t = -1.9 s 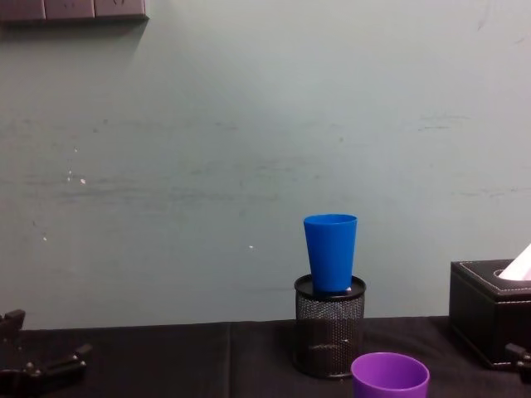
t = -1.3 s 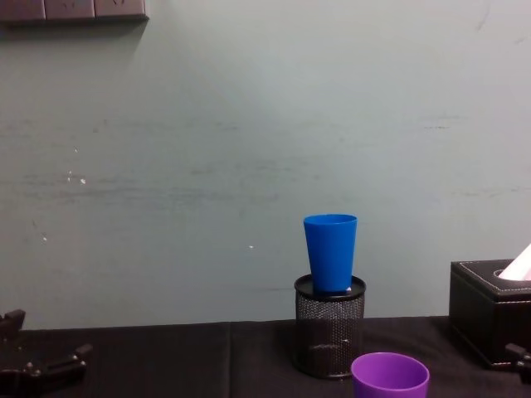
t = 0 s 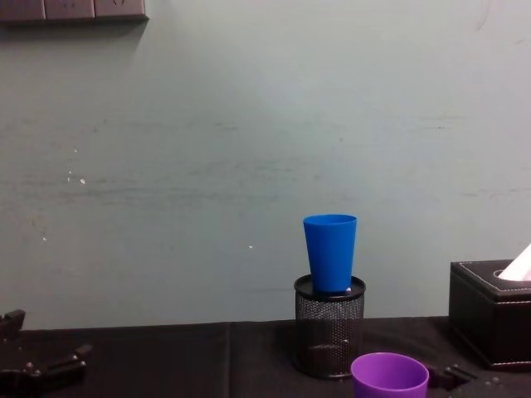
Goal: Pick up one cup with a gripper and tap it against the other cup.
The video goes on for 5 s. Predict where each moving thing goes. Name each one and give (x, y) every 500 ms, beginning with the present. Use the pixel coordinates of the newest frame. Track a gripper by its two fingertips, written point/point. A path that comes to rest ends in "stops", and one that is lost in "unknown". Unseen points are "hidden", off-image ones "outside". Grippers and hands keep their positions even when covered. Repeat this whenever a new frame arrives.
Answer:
purple plastic cup: (389, 396) (391, 396) (391, 388) (389, 363) (387, 338) (386, 329) stops
robot's right gripper: outside/(414, 372) outside/(396, 372) (354, 387)/(392, 364) (347, 315)/(385, 297) stops

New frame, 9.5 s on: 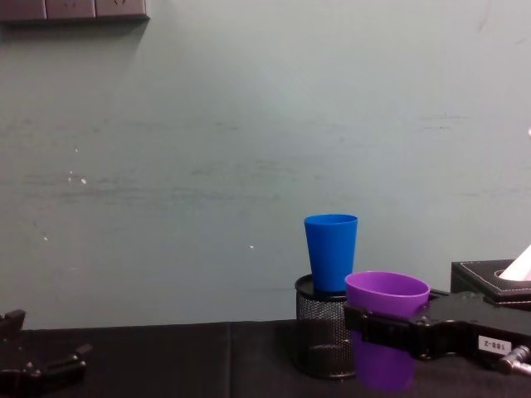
purple plastic cup: (386, 330) (386, 328) (373, 307) (360, 285) (348, 272) (347, 265) stops
robot's right gripper: (348, 315)/(386, 297) (348, 312)/(386, 294) (338, 285)/(373, 273) (330, 266)/(366, 257) (316, 258)/(353, 251) (316, 251)/(353, 244) stops

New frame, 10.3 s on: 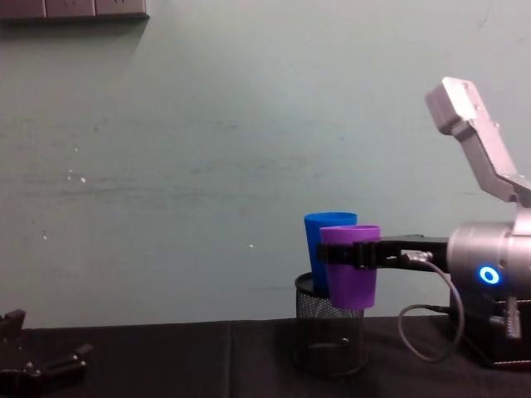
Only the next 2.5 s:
purple plastic cup: (351, 266) (377, 346) (380, 390) (384, 396) stops
robot's right gripper: (321, 252)/(358, 245) (346, 334)/(385, 317) (346, 385)/(388, 366) (338, 372)/(393, 349) (385, 299)/(445, 283) (446, 306)/(512, 294)

